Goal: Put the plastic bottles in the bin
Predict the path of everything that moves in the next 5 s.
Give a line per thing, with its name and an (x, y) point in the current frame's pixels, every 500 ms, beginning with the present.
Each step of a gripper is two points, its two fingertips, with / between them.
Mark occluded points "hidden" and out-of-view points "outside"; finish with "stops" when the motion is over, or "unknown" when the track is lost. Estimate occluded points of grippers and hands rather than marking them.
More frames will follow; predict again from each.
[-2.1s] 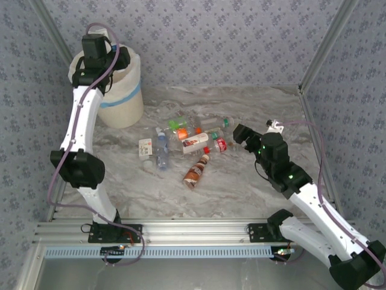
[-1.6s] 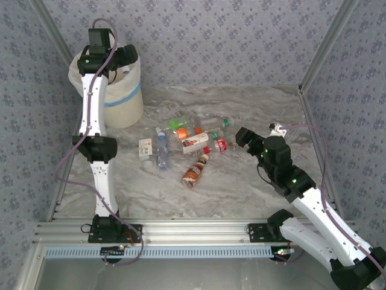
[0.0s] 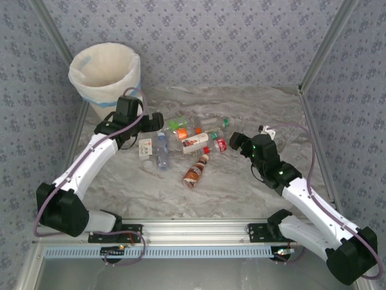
square clear bottle with white label: (145, 147) (145, 147) (144, 147) (142, 143) (139, 133) (135, 112) (118, 69) (101, 49) (97, 60) (108, 80) hidden
robot's left gripper: (138, 122)/(159, 119) (135, 142)/(153, 139) (138, 147)/(153, 144) (138, 147)/(150, 145) (133, 134)/(146, 132) (139, 117)/(151, 115) (116, 73)/(131, 69) (91, 46)/(108, 42) (85, 57)/(101, 55) (79, 62)/(102, 55) (87, 60)/(108, 50)
robot's right gripper: (236, 135)/(255, 144) (235, 134)/(255, 143) (236, 134)/(255, 143) (236, 134)/(255, 143) (232, 135)/(252, 142) (216, 135)/(236, 135) (200, 141)/(220, 132) (198, 142)/(219, 132) (199, 142)/(220, 133) (200, 142)/(221, 133) (212, 142)/(234, 137)

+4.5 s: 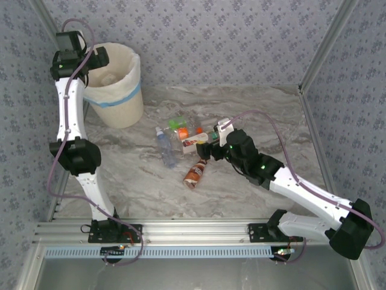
brown coffee bottle: (195, 172) (195, 172) (195, 172) (195, 172) hidden (198, 166) (196, 153) (193, 136) (189, 133) (187, 132) (177, 126)
robot's left gripper: (78, 61)/(101, 55) (86, 60)/(107, 50) (114, 77)/(133, 68) (120, 106)/(137, 96) (121, 112)/(138, 101) (126, 116)/(143, 105) (152, 121)/(167, 114) (180, 125)/(192, 123) (191, 122)/(197, 122) (190, 120)/(195, 120) (177, 115)/(183, 114)
robot's right gripper: (200, 142)/(221, 133) (211, 142)/(233, 136) (202, 158)/(223, 158) (184, 177)/(206, 173) (196, 186)/(217, 181) (198, 179)/(210, 175) (196, 165)/(207, 161) (190, 150)/(200, 145) (186, 147)/(196, 141) (184, 146)/(199, 138) (205, 136)/(227, 129)

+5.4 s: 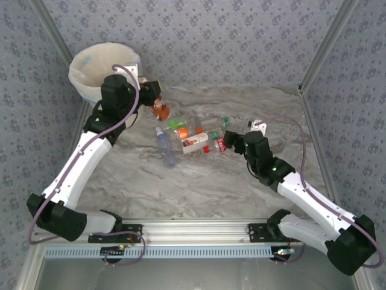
brown coffee bottle: (154, 101) (125, 71) (109, 60) (101, 63) (104, 82) hidden hidden hidden hidden hidden hidden
cola bottle with red label: (223, 144) (223, 144) (223, 144) (223, 144) (223, 144) (223, 144) (223, 144) (223, 144) (222, 146) (223, 152) (219, 143)
robot's left gripper: (149, 83)/(157, 83) (114, 53)/(123, 52) (93, 46)/(101, 42) (87, 36)/(93, 31) (95, 61)/(112, 47) (93, 55)/(114, 43) (110, 81)/(130, 71) (109, 107)/(128, 97) (105, 114)/(125, 104) (106, 118)/(126, 108) (116, 120)/(134, 111)
robot's right gripper: (230, 132)/(252, 136) (231, 131)/(252, 136) (231, 132)/(253, 136) (234, 134)/(255, 139) (235, 137)/(257, 141) (229, 141)/(251, 143) (219, 148)/(236, 136) (234, 148)/(240, 131) (232, 152)/(234, 135) (234, 157)/(235, 146) (229, 152)/(233, 140)

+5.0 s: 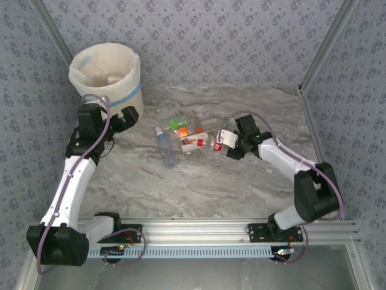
cola bottle with red label: (219, 143) (210, 141) (203, 138) (199, 136) (195, 135) (191, 135) (181, 126) (149, 91) (113, 71) (94, 62) (104, 76)
robot's left gripper: (116, 120)/(134, 111) (145, 118)/(161, 114) (177, 121)/(192, 122) (184, 120)/(195, 120) (186, 118)/(194, 118) (189, 118)/(193, 117) (174, 110)/(179, 109) (130, 63)/(137, 62) (79, 42)/(84, 37) (75, 50)/(78, 45) (79, 56)/(95, 40)
robot's right gripper: (229, 152)/(233, 140) (214, 152)/(223, 143) (204, 153)/(214, 145) (200, 151)/(211, 144) (196, 151)/(207, 144) (194, 153)/(206, 145) (201, 143)/(221, 131) (214, 134)/(237, 128) (216, 132)/(239, 128) (218, 133)/(241, 130) (221, 134)/(244, 131)

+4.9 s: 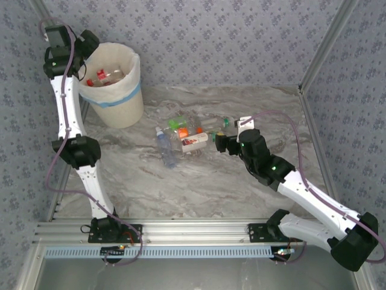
blue-tinted water bottle: (165, 149) (165, 149) (165, 149) (165, 149) (165, 149) (164, 149) (162, 147) (161, 138) (162, 112) (142, 82) (108, 58)
robot's left gripper: (78, 56)/(92, 40) (94, 58)/(113, 46) (128, 91)/(151, 85) (147, 140)/(167, 135) (155, 153)/(173, 149) (158, 153)/(171, 151) (159, 151)/(168, 150) (159, 140)/(167, 139) (163, 113)/(171, 113) (149, 72)/(159, 72) (96, 55)/(107, 53)
robot's right gripper: (221, 134)/(244, 131) (221, 133)/(245, 131) (224, 133)/(247, 132) (227, 130)/(250, 132) (227, 130)/(250, 132) (228, 130)/(250, 132) (227, 131)/(250, 133) (219, 130)/(241, 130) (209, 131)/(230, 127) (205, 134)/(226, 127) (208, 133)/(228, 127)

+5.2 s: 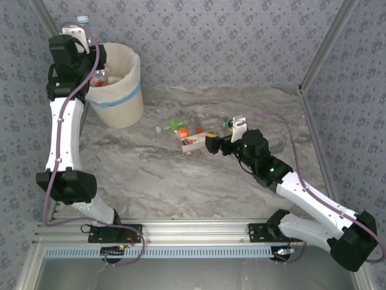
blue-tinted water bottle: (92, 50) (98, 51) (93, 67) (89, 73) stops
tea bottle with white label and green neck: (199, 141) (199, 141) (199, 141) (199, 141) (199, 141) (199, 141) (199, 141) (199, 138) (193, 122) (165, 81) (114, 28)
robot's left gripper: (88, 49)/(99, 48) (88, 48)/(101, 49) (81, 59)/(106, 59) (88, 56)/(110, 49) (168, 84)/(188, 92) (185, 126)/(197, 140) (187, 134)/(197, 147) (190, 140)/(196, 149) (185, 126)/(193, 133) (154, 78)/(165, 80) (112, 41)/(123, 37)
robot's right gripper: (208, 134)/(229, 128) (211, 134)/(233, 128) (216, 135)/(238, 130) (222, 136)/(243, 135) (220, 133)/(240, 136) (236, 134)/(256, 141) stops

